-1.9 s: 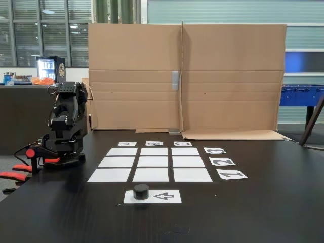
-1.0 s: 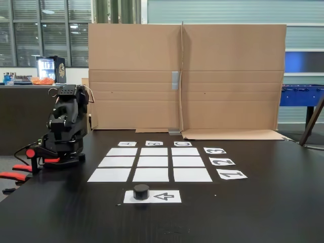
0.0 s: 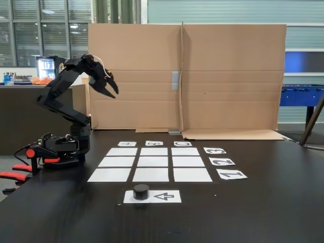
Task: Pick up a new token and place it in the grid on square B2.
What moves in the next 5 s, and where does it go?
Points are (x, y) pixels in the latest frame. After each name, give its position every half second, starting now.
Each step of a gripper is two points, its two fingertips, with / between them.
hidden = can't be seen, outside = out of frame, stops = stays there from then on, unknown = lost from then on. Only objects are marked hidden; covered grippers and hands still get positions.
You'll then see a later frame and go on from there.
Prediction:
gripper: (115, 98)/(117, 95) (135, 96)/(138, 94) (136, 111)/(139, 108) (124, 136)/(130, 133) (128, 158)/(135, 157) (133, 171)/(140, 171) (133, 181)/(141, 182) (133, 187)/(143, 190) (134, 190)/(144, 194) (137, 192)/(147, 195) (139, 193)/(148, 197)

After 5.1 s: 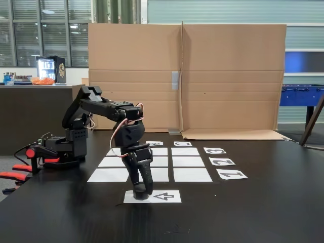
black cylindrical token: (141, 192) (140, 191) (139, 191) (139, 191) (142, 181) (147, 165) (152, 145) (157, 125) (157, 128) (155, 136) (154, 144)
gripper: (139, 193)/(149, 196) (139, 194)/(147, 196) (139, 194)/(146, 196) (139, 194)/(145, 196) (140, 188)/(146, 190) (147, 170)/(154, 169) (153, 142)/(160, 139) (155, 126)/(163, 123) (153, 128)/(161, 126) (150, 136)/(159, 134) (150, 147)/(158, 146)

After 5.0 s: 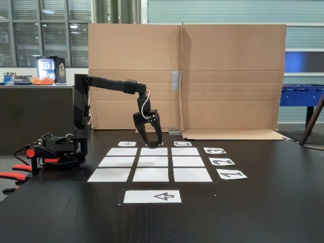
black cylindrical token: (154, 144) (151, 151) (150, 157) (152, 157) stops
gripper: (150, 147)/(158, 146) (147, 155)/(156, 155) (146, 158)/(154, 159) (148, 159)/(156, 159) (149, 160)/(158, 160) (147, 161)/(164, 162) (144, 157)/(163, 157) (146, 137)/(165, 131) (141, 112)/(156, 99) (120, 88)/(126, 74) (97, 87)/(100, 76)

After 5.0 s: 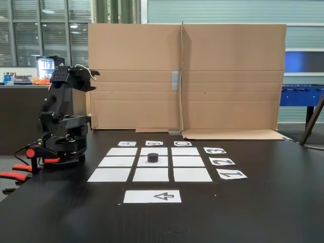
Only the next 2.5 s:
gripper: (97, 87)/(100, 76) (85, 90)/(87, 84) (83, 96)/(83, 96) (83, 102)/(83, 102) stops

